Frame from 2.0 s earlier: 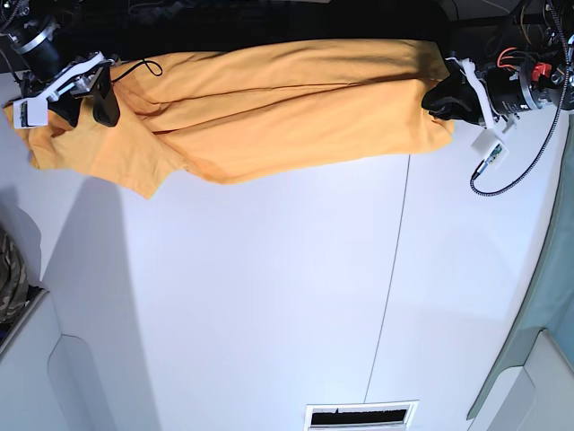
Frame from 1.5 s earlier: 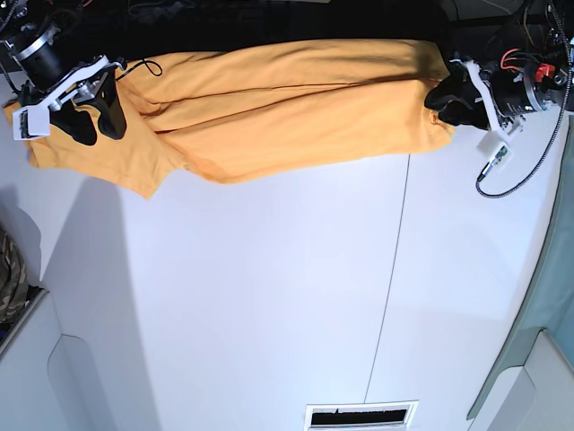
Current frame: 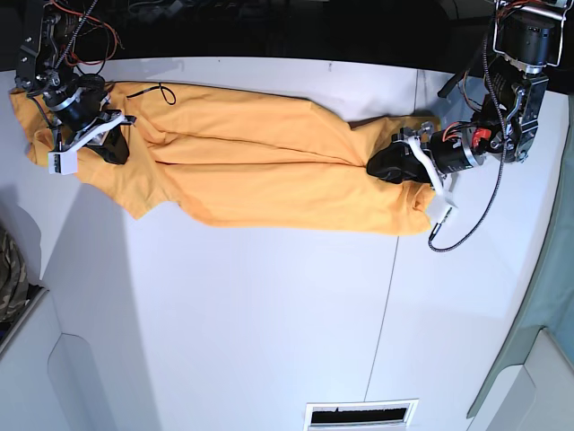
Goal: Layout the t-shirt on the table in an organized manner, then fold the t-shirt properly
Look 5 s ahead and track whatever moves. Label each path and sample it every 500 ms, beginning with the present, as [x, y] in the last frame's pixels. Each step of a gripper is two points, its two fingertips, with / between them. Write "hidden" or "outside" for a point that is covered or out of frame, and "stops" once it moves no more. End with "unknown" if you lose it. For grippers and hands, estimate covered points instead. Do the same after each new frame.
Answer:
yellow t-shirt: [229, 158] [239, 157] [238, 159] [234, 161] [204, 159] [178, 156] [169, 154] stops
robot's left gripper: [381, 172]/[368, 165] [443, 204]/[423, 193] [428, 187]/[408, 183] [412, 197]/[409, 196] [329, 195]/[326, 193] [233, 172]/[230, 171] [207, 175]/[188, 167] [193, 157]/[175, 147] [202, 162]/[185, 149] [233, 159]/[217, 145] [241, 157]/[225, 143]
robot's right gripper: [128, 163]/[128, 163] [128, 163]/[128, 163] [128, 163]/[128, 163] [128, 163]/[128, 163] [128, 163]/[128, 163] [128, 163]/[128, 163] [137, 169]/[120, 167] [61, 200]/[42, 197] [45, 152]/[24, 145] [60, 153]/[40, 145] [47, 168]/[46, 168]

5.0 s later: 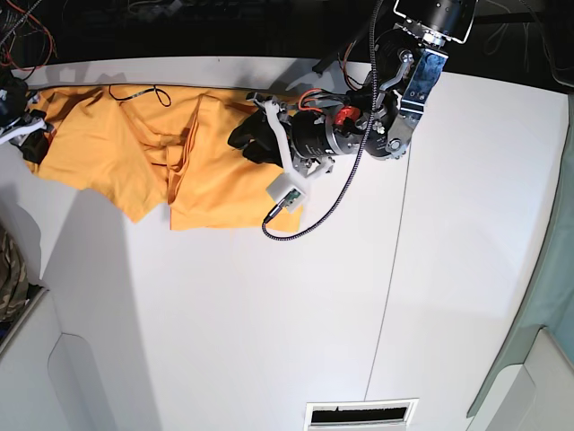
yellow t-shirt: [170, 155] [167, 159] [167, 159] [167, 159] [167, 159] [189, 166] [211, 173] [213, 177] stops
robot's left gripper: [241, 157]/[225, 143] [245, 132]/[229, 117] [249, 122]/[233, 108] [255, 126]/[239, 111] [248, 146]/[231, 129] [296, 144]/[278, 133] [276, 137]/[258, 128] [279, 137]/[262, 129] [283, 134]/[266, 125] [317, 166]/[299, 158] [298, 194]/[287, 187]
robot's right gripper: [47, 168]/[46, 168] [42, 213]/[31, 208] [18, 194]/[3, 184] [70, 170]/[49, 160] [55, 166]/[53, 164] [36, 215]/[34, 214] [227, 205]/[223, 206] [318, 187]/[289, 202] [192, 243]/[191, 243] [246, 158]/[246, 158] [207, 238]/[206, 238]

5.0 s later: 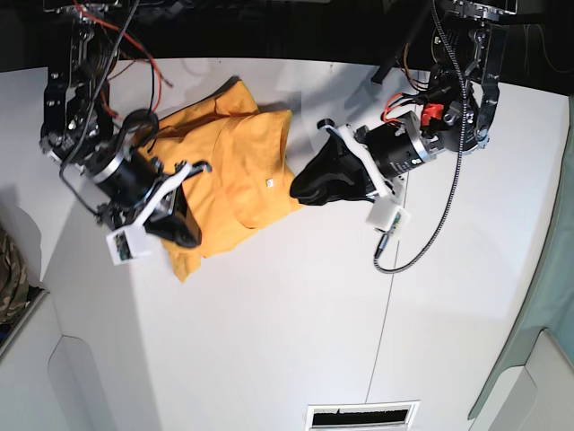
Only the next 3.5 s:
yellow t-shirt: [213, 178] [212, 178] [248, 156] [267, 154] stops
robot's left gripper: [298, 194]/[287, 187] [225, 110]/[219, 105] [302, 184]/[296, 180] [319, 202]/[313, 198] [359, 166]/[352, 161] [369, 11]/[362, 6] outside outside
robot's right gripper: [207, 238]/[206, 238] [219, 277]/[219, 277] [212, 188]/[212, 188] [228, 175]/[228, 175] [112, 176]/[112, 176] [111, 38]/[111, 38] outside outside

